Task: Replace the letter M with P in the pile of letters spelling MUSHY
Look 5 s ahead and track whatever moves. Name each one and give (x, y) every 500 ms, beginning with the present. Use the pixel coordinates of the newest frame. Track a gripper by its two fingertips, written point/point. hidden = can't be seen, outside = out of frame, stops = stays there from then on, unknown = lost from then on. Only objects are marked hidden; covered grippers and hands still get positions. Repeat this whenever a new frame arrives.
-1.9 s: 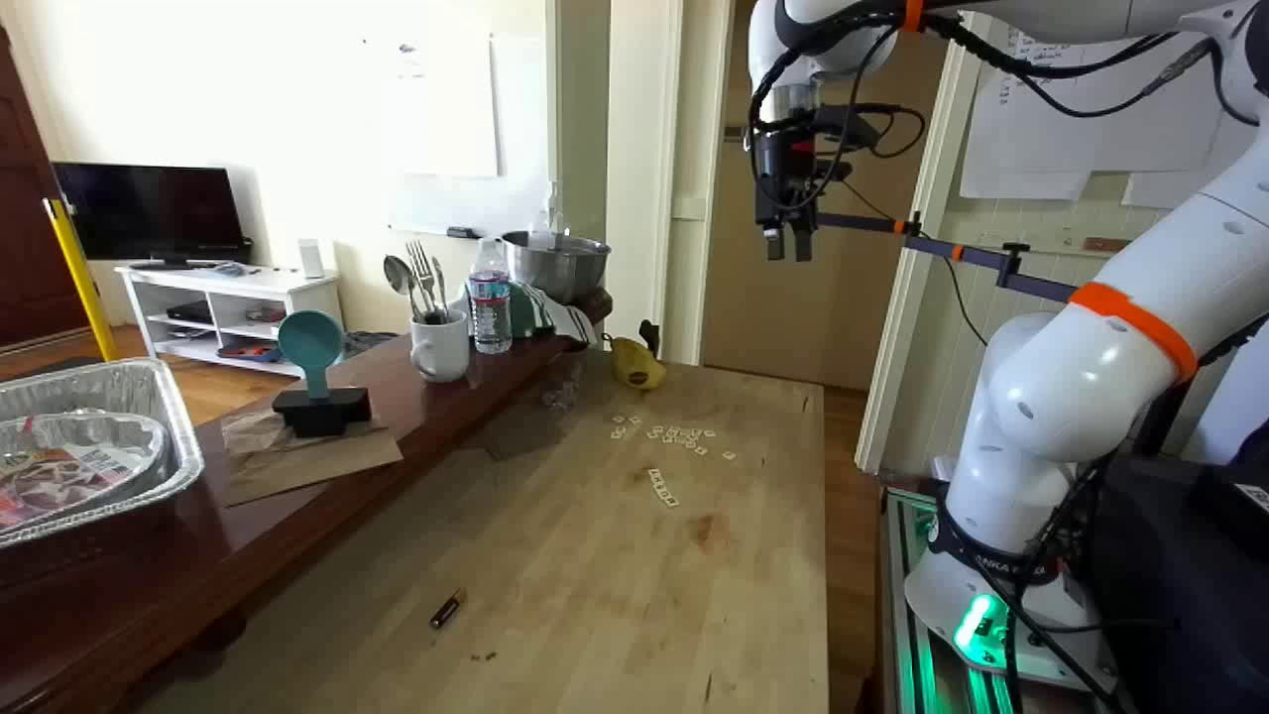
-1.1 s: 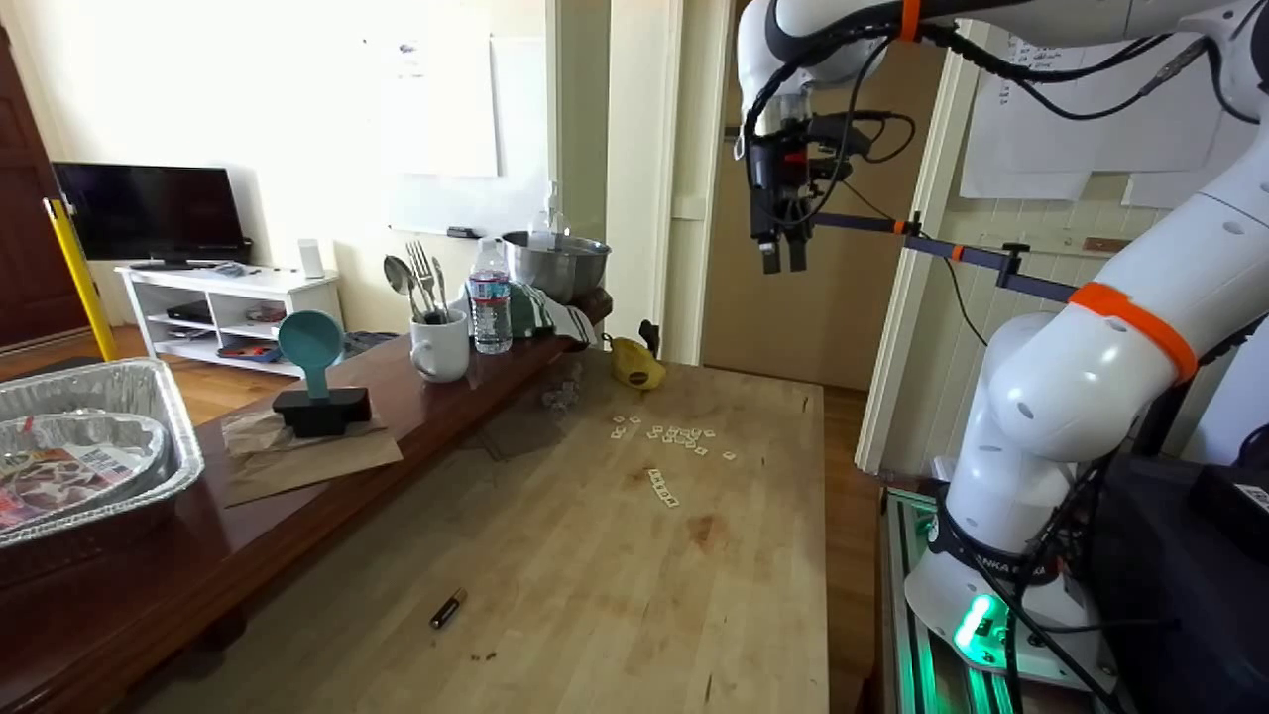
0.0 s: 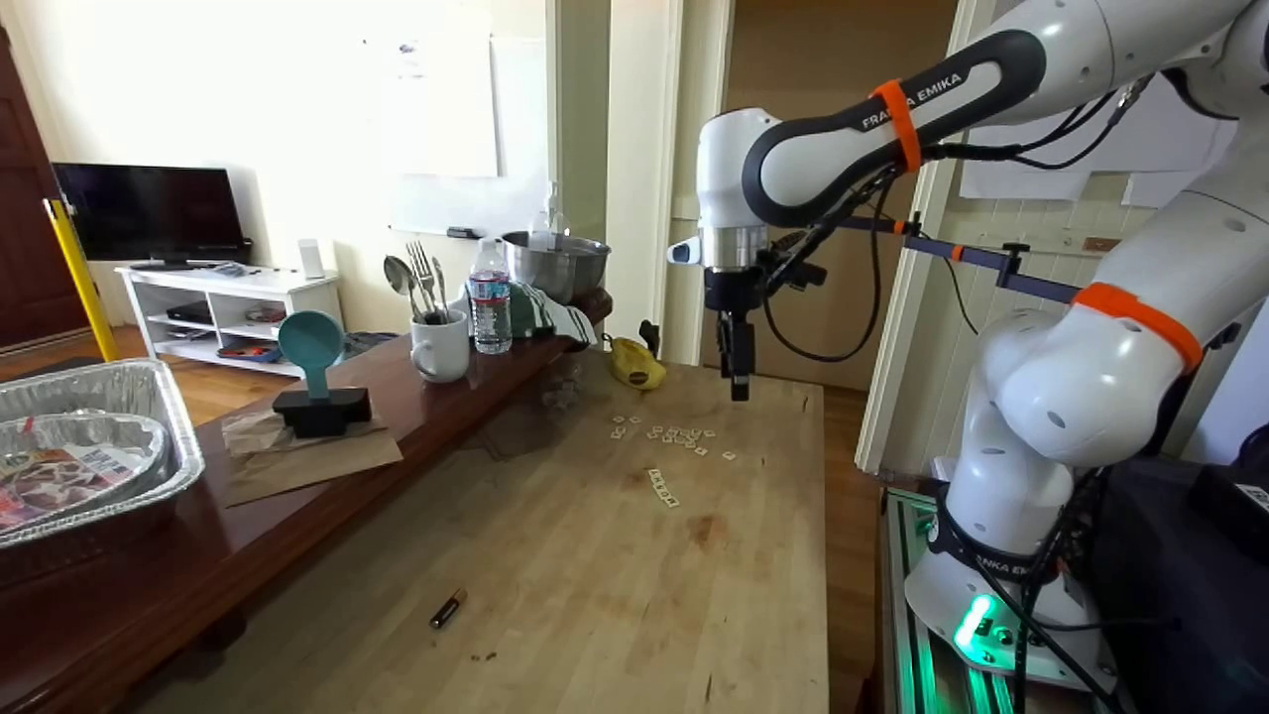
cream letter tile M: (672, 502) (672, 502) (672, 502) (672, 502) (672, 502) (672, 502) (672, 502) (675, 502) (687, 502) (696, 488) (703, 464)
gripper: (729, 377)/(740, 398) (730, 385)/(742, 406) (705, 411)/(717, 437) (685, 455)/(693, 469) (686, 487)/(687, 487) (674, 493)/(674, 494) (677, 504)/(677, 504) (676, 504)/(677, 504) (692, 506)/(692, 507) (695, 486)/(695, 486) (708, 462)/(708, 462)

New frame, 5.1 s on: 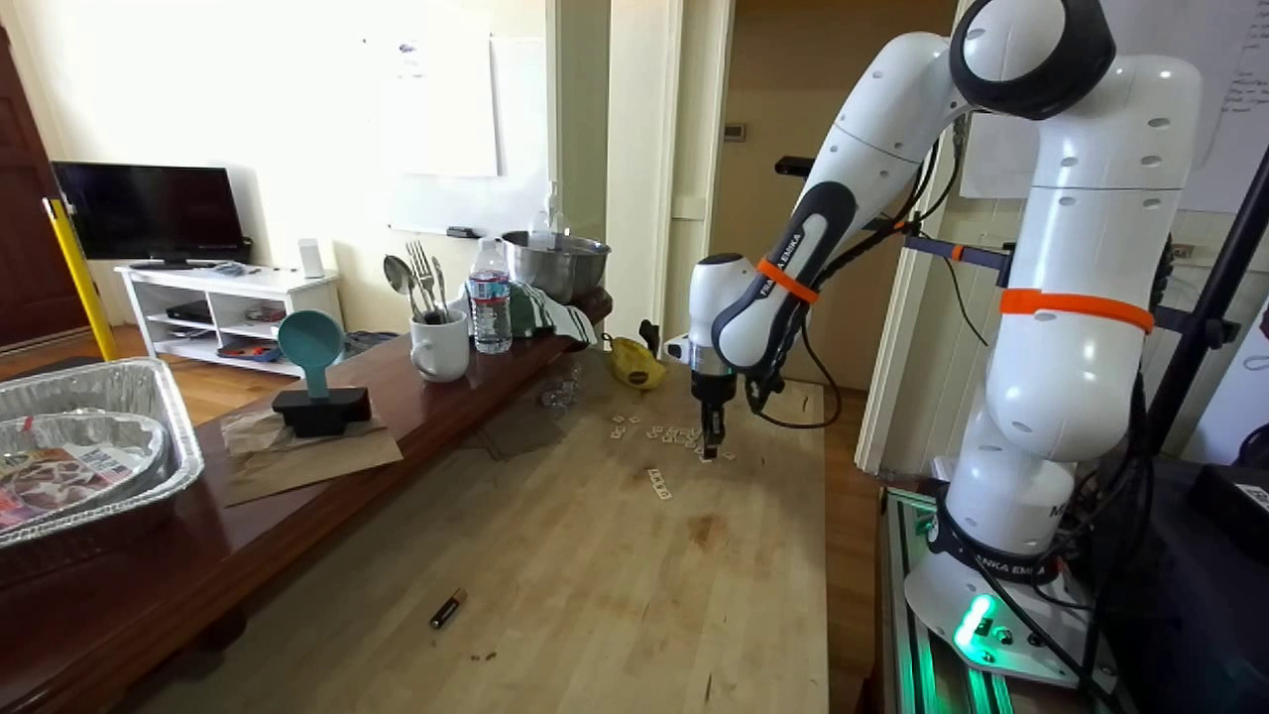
cream letter tile P: (666, 438) (666, 438) (666, 438) (666, 438) (666, 438) (665, 440) (656, 446) (648, 452) (640, 461) (632, 478) (627, 492)
gripper: (710, 456)/(710, 456) (686, 425)/(686, 425) (672, 418)/(672, 419) (672, 419)/(672, 419) (668, 422)/(668, 422) (663, 436)/(663, 436) (659, 438)/(659, 438) (646, 447)/(646, 447) (637, 456)/(637, 456) (625, 472)/(626, 472) (623, 489)/(624, 489)

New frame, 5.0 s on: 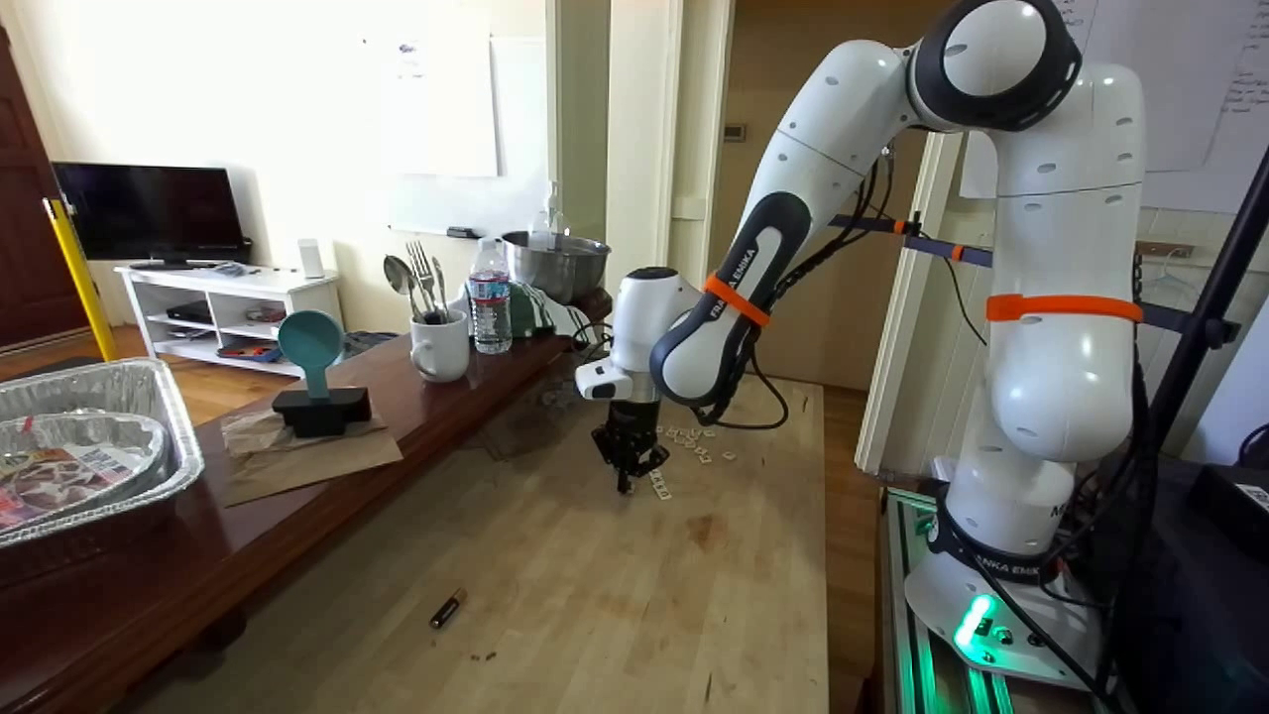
cream letter tile P: (627, 492) (627, 494) (627, 494) (627, 494) (639, 499) (649, 503) (656, 505) (661, 505) stops
gripper: (623, 489)/(624, 489) (619, 490)/(620, 490) (621, 486)/(621, 487) (622, 490)/(622, 490) (635, 495)/(635, 495) (646, 499)/(646, 500) (651, 502)/(652, 502) (656, 502)/(657, 503) stops

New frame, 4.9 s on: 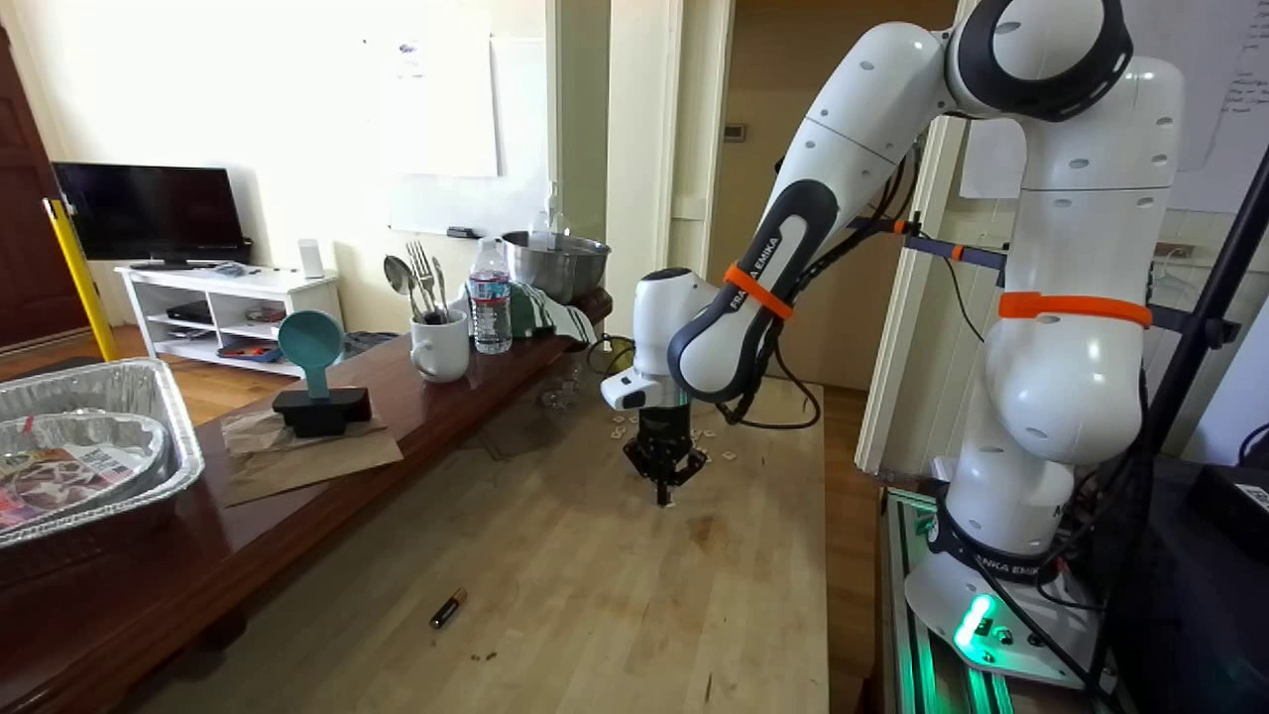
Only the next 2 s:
gripper: (663, 501)/(664, 501) (662, 498)/(663, 498) (659, 485)/(660, 485) (652, 466)/(668, 473) (645, 448)/(678, 471)

